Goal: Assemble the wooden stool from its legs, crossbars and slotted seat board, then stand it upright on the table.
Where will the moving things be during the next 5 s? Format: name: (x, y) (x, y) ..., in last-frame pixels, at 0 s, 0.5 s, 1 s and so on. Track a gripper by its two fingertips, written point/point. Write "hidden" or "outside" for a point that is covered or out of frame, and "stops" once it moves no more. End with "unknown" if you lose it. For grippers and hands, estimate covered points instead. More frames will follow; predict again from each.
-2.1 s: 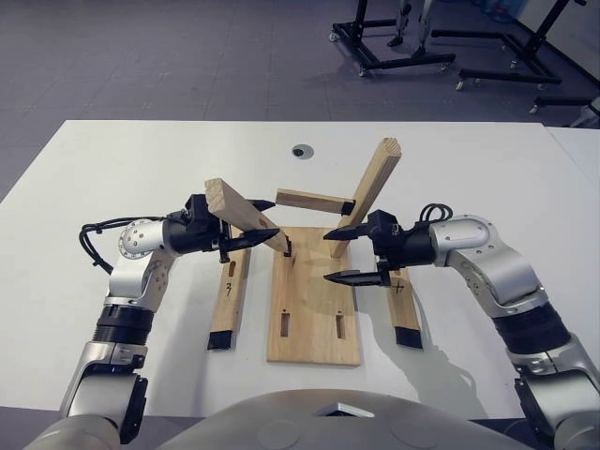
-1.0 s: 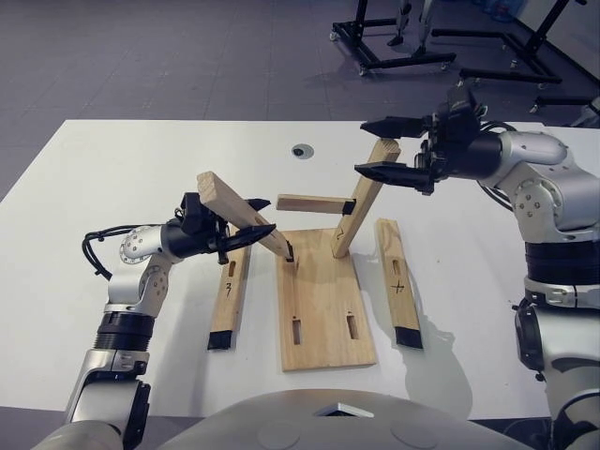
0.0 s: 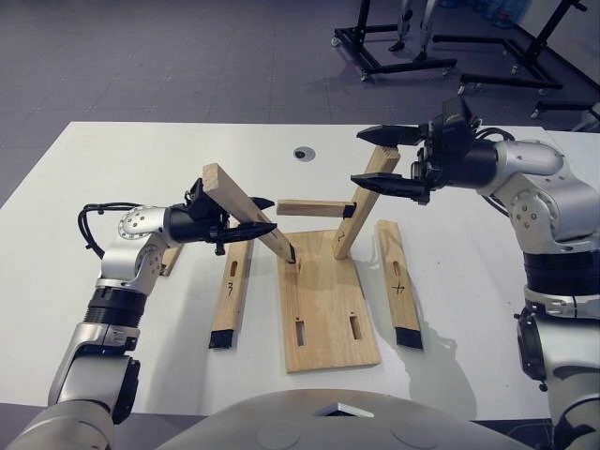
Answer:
plain wooden leg: (249, 214) (255, 211) (253, 211) (265, 208) (266, 206) (268, 205) (274, 207) stops
left gripper: (275, 202)/(278, 225) (279, 202)/(282, 223) (277, 202)/(279, 222) (288, 201)/(291, 222) (291, 200)/(292, 219) (293, 199)/(294, 217) (295, 204)/(299, 225) (295, 204)/(299, 225) (295, 204)/(299, 225) (300, 208)/(300, 227) (300, 209)/(300, 227)
right gripper: (356, 135)/(350, 178) (357, 136)/(350, 179) (354, 137)/(347, 181) (352, 140)/(345, 184) (350, 141)/(343, 186) (349, 142)/(342, 186) (351, 124)/(340, 170) (352, 85)/(336, 136) (324, 98)/(294, 151) (309, 154)/(299, 196) (321, 130)/(300, 173)

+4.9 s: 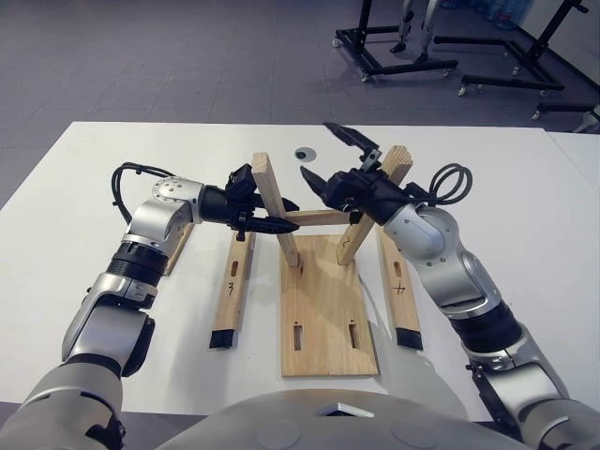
slotted wooden seat board: (325, 305) (324, 307) (324, 307) (321, 307) (318, 307) stops
wooden leg marked 2: (375, 203) (375, 205) (375, 205) (372, 206) (368, 206) (362, 207) (368, 211) stops
left gripper: (300, 208)/(300, 227) (300, 210)/(300, 229) (300, 210)/(299, 229) (297, 210)/(296, 229) (294, 211)/(293, 229) (290, 210)/(289, 228) (294, 213)/(293, 231) (286, 209)/(287, 232) (267, 199)/(271, 229) (236, 70)/(251, 95) (263, 103)/(284, 134)
right gripper: (323, 123)/(300, 166) (311, 160)/(302, 202) (475, 39)/(437, 67) (439, 97)/(417, 122) (402, 155)/(397, 177) (394, 158)/(387, 182) (400, 160)/(392, 187) (410, 159)/(399, 184) (421, 151)/(405, 174) (421, 161)/(400, 180) (423, 153)/(401, 173)

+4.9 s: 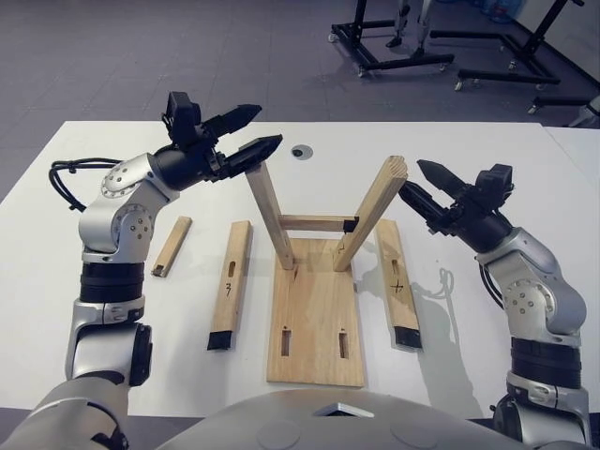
wooden crossbar with small black tape: (172, 247) (172, 247) (172, 247) (172, 247) (172, 247) (172, 247) (172, 247) (175, 247) (180, 247) (185, 247) (227, 239)
left gripper: (262, 107)/(283, 137) (265, 89)/(289, 123) (198, 108)/(227, 135) (218, 145)/(243, 171) (231, 146)/(254, 174) (215, 151)/(239, 176) (168, 163)/(198, 182) (154, 187)/(184, 199) (164, 218)/(187, 224) (173, 250)/(191, 250) (208, 248)/(223, 259)
right gripper: (416, 160)/(396, 181) (449, 122)/(421, 139) (463, 103)/(439, 123) (435, 139)/(418, 158) (419, 153)/(405, 173) (417, 163)/(402, 183) (435, 175)/(413, 192) (438, 183)/(414, 196) (430, 188)/(408, 199) (422, 192)/(402, 201) (374, 225)/(367, 238)

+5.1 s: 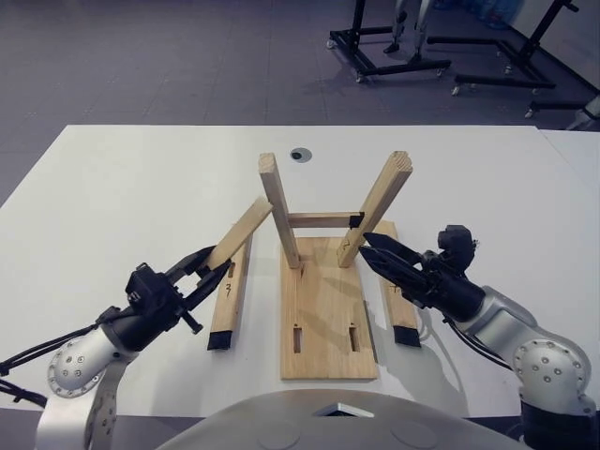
plain wooden leg: (279, 209) (293, 202) stops
wooden leg marked 2: (375, 206) (390, 206) stops
wooden crossbar with wide black tape: (324, 220) (339, 217) stops
wooden crossbar with small black tape: (237, 237) (244, 198) (271, 200) (299, 202) (326, 219) (361, 245) (397, 272) (425, 252) (431, 247) (431, 244) (430, 238)
wooden leg marked 4: (398, 283) (398, 283) (398, 283) (398, 283) (398, 283) (398, 283) (398, 283) (398, 283) (400, 281) (400, 276) (400, 269)
left gripper: (217, 246)/(232, 260) (220, 209)/(238, 223) (248, 208)/(263, 224) (275, 206)/(288, 224) (267, 204)/(283, 223) (245, 201)/(268, 220) (223, 198)/(252, 218) (203, 202)/(238, 214) (209, 206)/(244, 218) (219, 207)/(252, 220) (224, 206)/(257, 220)
right gripper: (363, 233)/(358, 247) (333, 199)/(329, 208) (325, 185)/(321, 189) (317, 171)/(314, 170) (337, 186)/(333, 183) (369, 215)/(365, 212) (402, 245)/(398, 241) (432, 228)/(426, 225) (439, 222)/(432, 221) (440, 218)/(433, 218) (441, 212)/(433, 211)

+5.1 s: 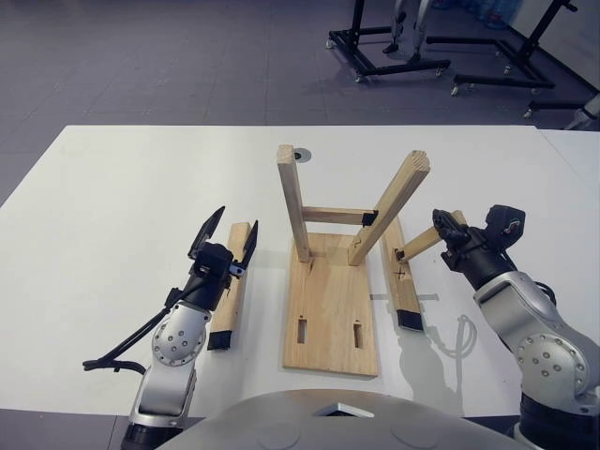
wooden crossbar with small black tape: (430, 237) (426, 234) (432, 235) (430, 233) (426, 230) (432, 224) (432, 221) (432, 220) (435, 220) stops
wooden leg marked 4: (400, 268) (397, 266) (400, 266) (405, 263) (411, 260) (417, 255) (421, 251) stops
left gripper: (225, 206)/(258, 220) (225, 210)/(258, 222) (230, 211)/(262, 224) (231, 210)/(263, 223) (232, 208)/(264, 221) (232, 207)/(264, 219) (227, 205)/(260, 217) (224, 203)/(257, 215) (225, 203)/(258, 214) (221, 209)/(253, 219) (212, 223)/(245, 230)
right gripper: (441, 211)/(433, 210) (437, 209)/(430, 207) (443, 210)/(437, 208) (439, 207)/(431, 206) (432, 203)/(422, 203) (437, 198)/(427, 199) (453, 170)/(433, 170) (462, 151)/(434, 151) (459, 141)/(431, 141) (454, 161)/(427, 162) (444, 238)/(415, 245)

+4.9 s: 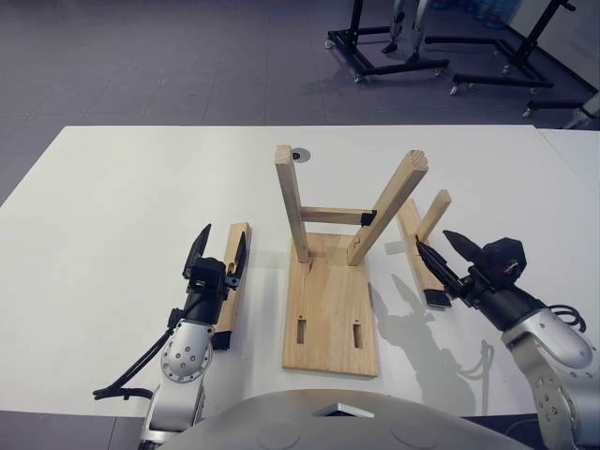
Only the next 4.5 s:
slotted wooden seat board: (329, 303) (329, 303) (329, 303) (329, 303) (326, 304) (322, 306) (318, 308) (314, 300) (311, 289) (307, 278)
plain wooden leg: (293, 202) (293, 202) (293, 202) (293, 202) (287, 205) (279, 208) (271, 211) (271, 203) (273, 191) (275, 180)
wooden leg marked 2: (390, 206) (390, 206) (390, 206) (390, 206) (384, 206) (376, 207) (369, 207) (366, 202) (365, 195) (364, 188)
wooden crossbar with wide black tape: (339, 217) (339, 217) (339, 217) (339, 217) (333, 218) (325, 220) (318, 222) (316, 214) (316, 205) (316, 195)
wooden crossbar with small black tape: (433, 216) (439, 216) (432, 217) (441, 203) (442, 182) (439, 160) (437, 138) (433, 127) (428, 119) (423, 111)
wooden leg marked 4: (422, 249) (423, 249) (420, 250) (424, 233) (397, 210) (363, 188) (328, 165) (326, 148) (331, 133) (337, 118)
left gripper: (211, 223)/(244, 231) (216, 221)/(249, 228) (217, 217)/(250, 226) (215, 214)/(248, 223) (225, 219)/(250, 233) (238, 227)/(253, 246) (251, 234)/(256, 259) (262, 222)/(267, 246) (272, 205)/(280, 227) (283, 188)/(292, 208)
right gripper: (442, 231)/(416, 239) (450, 266)/(412, 270) (442, 277)/(409, 279) (442, 266)/(415, 263) (424, 256)/(402, 261) (401, 249)/(384, 264) (379, 241)/(366, 267) (371, 226)/(358, 251) (367, 208)/(352, 229) (364, 190)/(346, 207)

